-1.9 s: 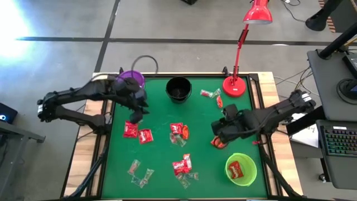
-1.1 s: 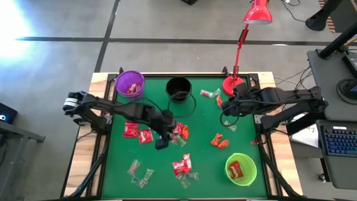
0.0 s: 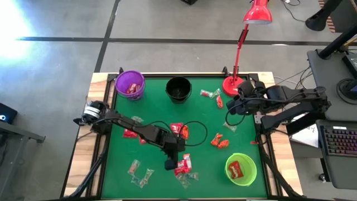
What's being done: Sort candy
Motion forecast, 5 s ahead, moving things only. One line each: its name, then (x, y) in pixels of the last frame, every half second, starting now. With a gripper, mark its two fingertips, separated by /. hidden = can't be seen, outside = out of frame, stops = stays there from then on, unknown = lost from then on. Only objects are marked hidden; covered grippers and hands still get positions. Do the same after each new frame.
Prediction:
red candy packet: (180, 167) (180, 167) (180, 167) (181, 167) (179, 164) (178, 160) (176, 140) (183, 112) (192, 103) (197, 100) (198, 100)
robot's left gripper: (178, 155)/(178, 161) (178, 158)/(178, 164) (180, 160)/(180, 166) (180, 164)/(179, 170) (180, 165)/(180, 166) (175, 161)/(175, 161) (176, 138)/(176, 138) (180, 112)/(180, 112) (190, 101)/(190, 101) (194, 99)/(194, 99) (197, 101)/(197, 101)
robot's right gripper: (233, 95)/(237, 92) (232, 96)/(237, 94) (231, 99)/(235, 97) (231, 99)/(235, 97) (231, 99)/(235, 97) (231, 101)/(235, 99) (231, 103)/(235, 101) (216, 106)/(218, 103) (208, 111)/(209, 106) (203, 109)/(204, 104) (199, 107)/(200, 102)

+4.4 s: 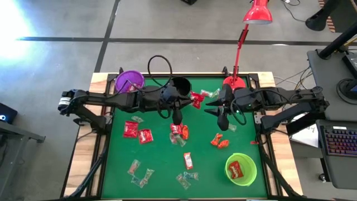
red candy packet: (197, 100) (198, 100) (200, 100) (201, 100) (203, 102) (211, 108) (231, 131) (244, 154) (242, 163) (239, 170) (238, 170)
robot's left gripper: (194, 99)/(194, 99) (196, 101)/(196, 101) (197, 101)/(197, 101) (197, 101)/(197, 101) (197, 102)/(197, 102) (192, 99)/(193, 103) (180, 93)/(182, 97) (176, 92)/(178, 95) (175, 91)/(177, 95) (164, 90)/(166, 94) (159, 97)/(161, 101)
robot's right gripper: (204, 110)/(205, 105) (199, 106)/(201, 101) (201, 107)/(202, 102) (196, 108)/(197, 104) (198, 107)/(198, 106) (209, 114)/(209, 114) (234, 140)/(234, 139) (248, 161)/(248, 161) (247, 168)/(248, 166) (242, 154)/(243, 149) (232, 117)/(236, 114)

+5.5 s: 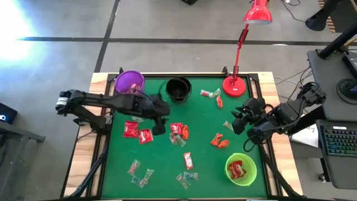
clear-wrapped candy: (180, 140) hidden hidden hidden hidden hidden hidden hidden (180, 83) (179, 85) (179, 89)
robot's left gripper: (169, 114)/(169, 120) (175, 127)/(174, 133) (182, 137)/(180, 142) (181, 139)/(178, 144) (182, 137)/(180, 142) (180, 138)/(179, 141) (178, 139)/(178, 139) (180, 110)/(180, 110) (176, 83)/(176, 83) (176, 82)/(176, 84) (174, 82)/(175, 85)
robot's right gripper: (231, 112)/(235, 108) (232, 112)/(235, 108) (232, 112)/(235, 108) (232, 112)/(235, 109) (232, 112)/(235, 109) (231, 112)/(235, 109) (231, 112)/(235, 109) (231, 112)/(235, 109) (232, 113)/(235, 109) (231, 112)/(235, 108) (231, 100)/(235, 98)

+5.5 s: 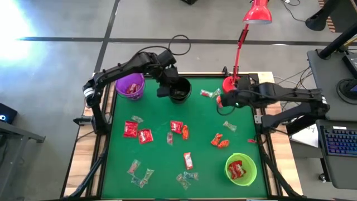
red and white candy bar: (219, 101) (219, 101) (219, 101) (219, 101) (220, 102) hidden (214, 90) (212, 92) (208, 94) (201, 95) (195, 95)
robot's left gripper: (171, 83)/(170, 87) (162, 81)/(161, 86) (155, 82)/(154, 87) (152, 88)/(151, 92) (151, 90)/(150, 94) (152, 89)/(151, 93) (153, 88)/(152, 93) (157, 90)/(157, 94) (162, 96)/(162, 99) (175, 99)/(175, 103) (186, 91)/(186, 95)
robot's right gripper: (229, 92)/(233, 91) (221, 93)/(226, 91) (219, 95)/(223, 94) (219, 102)/(222, 100) (219, 105)/(222, 104) (219, 104)/(219, 104) (215, 99)/(216, 99) (210, 99)/(211, 99) (209, 101)/(209, 101) (196, 102)/(196, 102) (194, 101)/(194, 101)

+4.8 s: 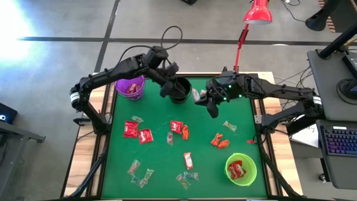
red and white candy bar: (196, 95) (193, 95) (191, 95) (190, 95) (182, 97) (173, 96) hidden hidden hidden (134, 87) hidden
robot's left gripper: (185, 92)/(185, 95) (191, 90)/(191, 94) (192, 91)/(192, 94) (192, 92)/(192, 93) (188, 95)/(188, 95) (173, 92)/(173, 93) (157, 83)/(158, 84) (142, 75)/(143, 76) (133, 74)/(133, 75) (132, 74)/(133, 76) (135, 80)/(137, 84)
robot's right gripper: (196, 102)/(196, 102) (191, 102)/(191, 101) (191, 102)/(191, 102) (191, 102)/(191, 102) (192, 102)/(193, 98) (203, 95)/(205, 91) stops

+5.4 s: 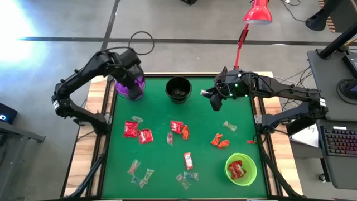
robot's left gripper: (137, 88)/(139, 91) (130, 112)/(133, 117) (129, 127)/(134, 132) (130, 149)/(135, 153) (133, 152)/(137, 157) (132, 160)/(137, 164) (131, 163)/(136, 168) (131, 165)/(136, 170) (132, 167)/(133, 168) (137, 167)/(137, 167) (156, 150)/(157, 150)
robot's right gripper: (204, 95)/(206, 91) (206, 97)/(208, 93) (207, 98)/(209, 94) (208, 99)/(210, 95) (208, 99)/(210, 95) (212, 101)/(214, 98) (212, 105)/(213, 102) (213, 107)/(214, 103) stops

